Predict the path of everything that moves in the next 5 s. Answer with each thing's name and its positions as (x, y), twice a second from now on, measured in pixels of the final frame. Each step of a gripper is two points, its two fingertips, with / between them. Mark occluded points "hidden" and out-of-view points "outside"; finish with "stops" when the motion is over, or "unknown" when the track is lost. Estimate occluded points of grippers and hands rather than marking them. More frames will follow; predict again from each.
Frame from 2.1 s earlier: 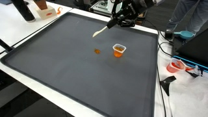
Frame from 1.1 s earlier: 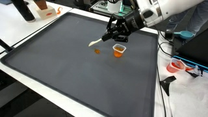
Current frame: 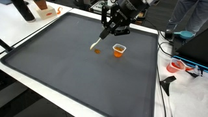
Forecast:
cream plastic spoon: (95, 44) (100, 38) (105, 32) (110, 28) (111, 27) (112, 28) (119, 38) (122, 39) (123, 38) (123, 36) (121, 36)
gripper: (101, 35)/(103, 37) (104, 26)/(106, 28) (106, 17)/(109, 19) (110, 12)/(113, 13) (111, 11)/(114, 12) (112, 12)/(115, 13) (114, 24)/(118, 23) (114, 28)/(117, 26) (114, 25)/(117, 24) (114, 27)/(116, 26) (112, 28)/(114, 27)

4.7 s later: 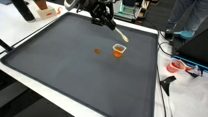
cream plastic spoon: (123, 35) (120, 36) (116, 36) (109, 36) (103, 36) (101, 31) (102, 24) (102, 17) (103, 14) (103, 13) (105, 14)
gripper: (113, 28)/(115, 27) (111, 28)/(113, 27) (106, 29)/(108, 28) (100, 31)/(102, 30) (95, 28)/(97, 27) (94, 22)/(96, 22) (94, 10)/(97, 10) outside outside stops

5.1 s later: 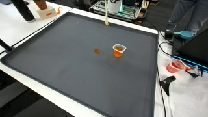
cream plastic spoon: (106, 15) (114, 26) (116, 36) (117, 43) (117, 47) (118, 47) (119, 47) (120, 46) (120, 45) stops
clear cup of orange jelly: (119, 51) (119, 51) (119, 51) (119, 51) (119, 51) (119, 51) (120, 51) (121, 50) (122, 49) (123, 50) (124, 50)
gripper: outside (109, 13)/(112, 13) (112, 26)/(114, 25) (113, 34)/(115, 33) (112, 38)/(115, 37) (112, 39)/(115, 38) (113, 39)/(115, 39) stops

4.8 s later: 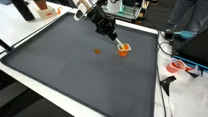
cream plastic spoon: (121, 45) (122, 45) (122, 46) (123, 47) (124, 47) (125, 46) (127, 47) (128, 48) stops
clear cup of orange jelly: (124, 50) (125, 50) (126, 50) (127, 51) (128, 51) (130, 51) (131, 51) (132, 52) stops
small orange jelly piece: (126, 47) (128, 48) (129, 49) (131, 49) (132, 49) (133, 49) (134, 50) (136, 50) (137, 51) (138, 51) (139, 49)
gripper: (114, 38)/(116, 38) (115, 39)/(116, 38) (114, 40)/(116, 39) (115, 42)/(116, 41) (116, 41)/(118, 40) (117, 41)/(118, 40) (118, 42)/(120, 41) (119, 44)/(120, 43) (121, 44)/(122, 43) (121, 43)/(122, 42) (118, 43)/(119, 41)

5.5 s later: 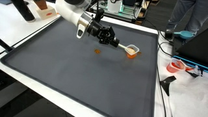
cream plastic spoon: (127, 49) (131, 48) (130, 48) (129, 49) (130, 49) (130, 48) (132, 47) (134, 45) (133, 43) (126, 34) (118, 24)
large orange jelly piece: hidden hidden hidden hidden hidden (135, 51) (137, 50) (139, 49) (139, 46) (134, 39) (125, 30)
gripper: (117, 45)/(118, 44) (122, 43)/(123, 42) (121, 41)/(123, 40) (123, 42)/(125, 42) (123, 43)/(125, 42) (122, 43)/(124, 42) (124, 43)/(126, 41) (125, 41)/(126, 40) (123, 40)/(125, 38) (116, 31)/(117, 30) (103, 9)/(105, 6)

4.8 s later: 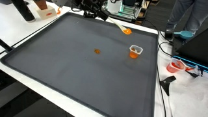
cream plastic spoon: (120, 26) (115, 22) (110, 18) (107, 15) (107, 15) (107, 14) (108, 14) (115, 17) (118, 21) (118, 26) (117, 31)
large orange jelly piece: (128, 32) (122, 28) (116, 25) (112, 24) (112, 33) (112, 43) (112, 46) stops
gripper: (107, 19)/(109, 17) outside outside (96, 5)/(98, 3) (98, 3)/(100, 2) (99, 2)/(101, 1) (99, 2)/(102, 1) (114, 1)/(116, 1) (122, 10)/(125, 10) (124, 17)/(126, 19) (125, 22)/(127, 23)

